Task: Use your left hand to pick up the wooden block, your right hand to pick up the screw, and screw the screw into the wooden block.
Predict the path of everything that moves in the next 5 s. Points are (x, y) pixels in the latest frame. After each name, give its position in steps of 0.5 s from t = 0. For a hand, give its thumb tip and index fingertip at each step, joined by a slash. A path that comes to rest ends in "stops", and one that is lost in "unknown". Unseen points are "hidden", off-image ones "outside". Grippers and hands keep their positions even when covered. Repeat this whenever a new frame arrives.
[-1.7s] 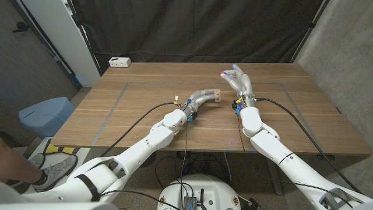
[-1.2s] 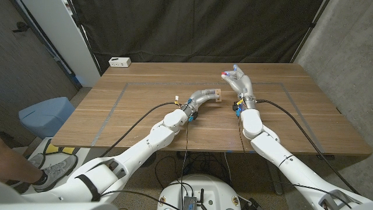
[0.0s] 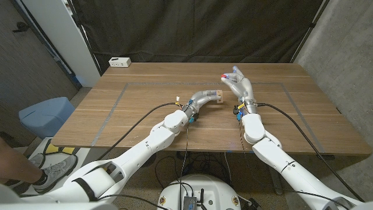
red-headed screw: (223, 76) (223, 78) (222, 79) (222, 80) (222, 81) (221, 82) (222, 84) stops
right robot hand: (222, 79)/(224, 75) (222, 80)/(224, 76) (221, 81)/(224, 77) (221, 83)/(224, 78) (220, 84)/(223, 80) (221, 85)/(223, 81) (221, 86)/(224, 82) stops

